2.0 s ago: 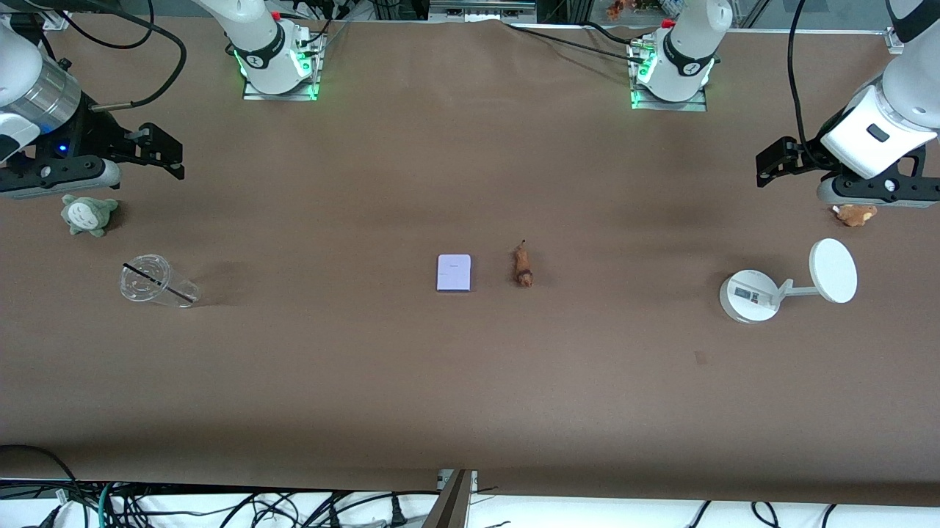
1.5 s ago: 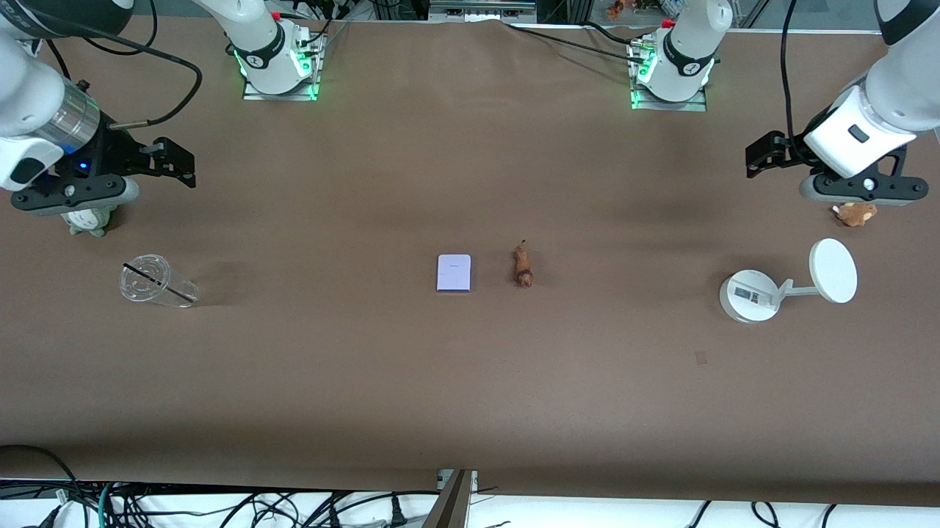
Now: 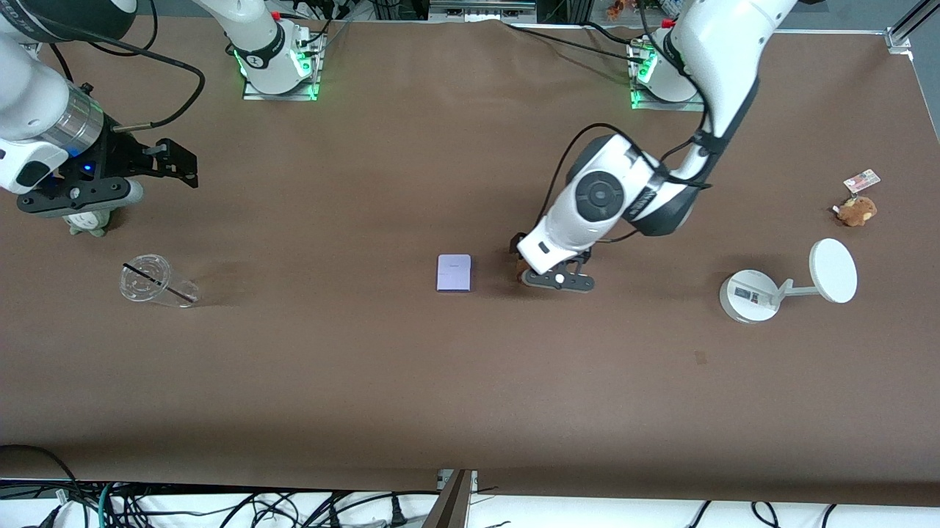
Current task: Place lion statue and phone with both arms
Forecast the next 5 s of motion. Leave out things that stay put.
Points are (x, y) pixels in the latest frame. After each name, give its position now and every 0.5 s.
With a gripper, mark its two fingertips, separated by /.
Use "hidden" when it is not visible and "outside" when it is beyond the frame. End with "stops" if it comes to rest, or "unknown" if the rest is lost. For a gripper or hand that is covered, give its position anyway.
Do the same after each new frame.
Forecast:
brown lion statue: (523, 265) hidden hidden hidden hidden (693, 283) stops
robot's left gripper: (522, 254)/(562, 260) (504, 265)/(542, 270) (508, 270)/(530, 273) (533, 283)/(549, 283) (626, 280)/(643, 278) (687, 288)/(703, 288) (690, 290)/(706, 291) (686, 297)/(701, 298) (676, 297)/(715, 299) (704, 292)/(753, 294) (777, 282)/(835, 278)
robot's right gripper: (136, 193)/(193, 184) (137, 193)/(193, 184) (137, 193)/(193, 184) (137, 193)/(193, 184) (155, 192)/(211, 181) (250, 201)/(303, 192) (338, 228)/(385, 222) (393, 259)/(434, 254) (425, 273)/(463, 268) (435, 281)/(472, 277) (435, 285)/(468, 281)

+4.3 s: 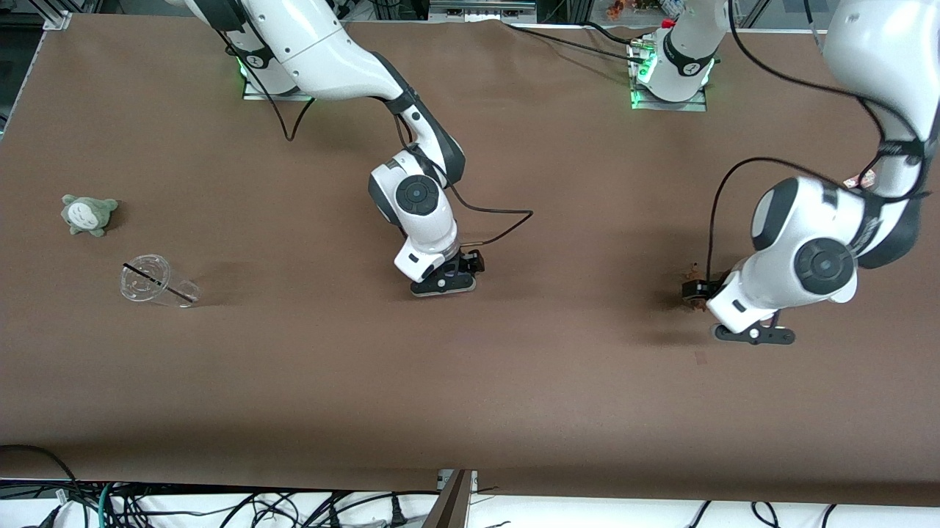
lavender folded phone: (454, 273) (453, 273) (419, 270) (313, 260) (237, 274) (235, 294) (244, 301) stops
robot's left gripper: (691, 294)/(736, 297) (750, 291)/(806, 289) (789, 255)/(848, 250) (776, 231)/(836, 232) (763, 204)/(823, 204) (765, 198)/(825, 198) stops
robot's right gripper: (434, 281)/(471, 276) (438, 283)/(470, 280) (396, 277)/(433, 276) (282, 269)/(325, 265) (214, 284)/(252, 276) (217, 305)/(252, 297) (224, 313)/(259, 305) (224, 316)/(256, 307) (223, 317)/(259, 307) (224, 310)/(261, 298) (183, 271)/(219, 256)

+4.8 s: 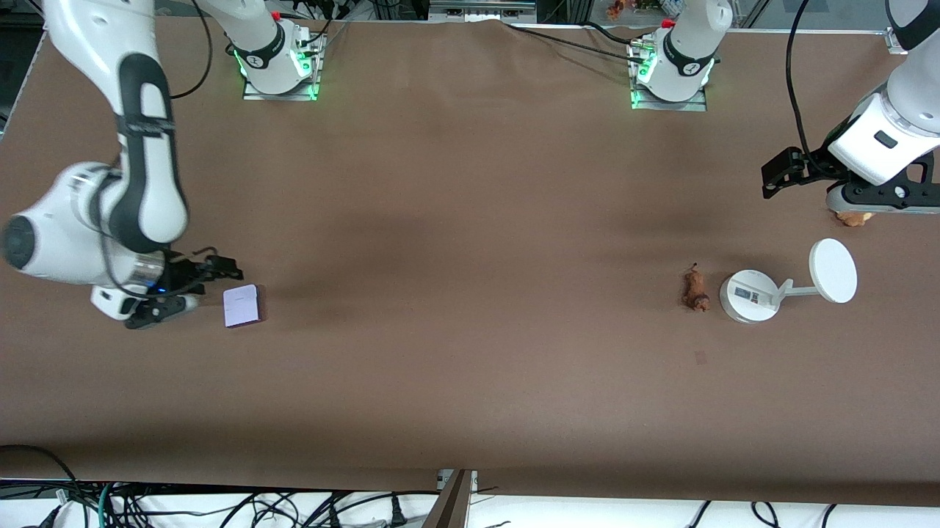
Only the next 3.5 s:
robot's right gripper: (202, 288)/(238, 274) (156, 241)/(197, 226) (119, 204)/(171, 194) (131, 202)/(186, 196) (134, 200)/(189, 196) (121, 193)/(177, 192) (123, 184)/(178, 181) (87, 168)/(143, 163)

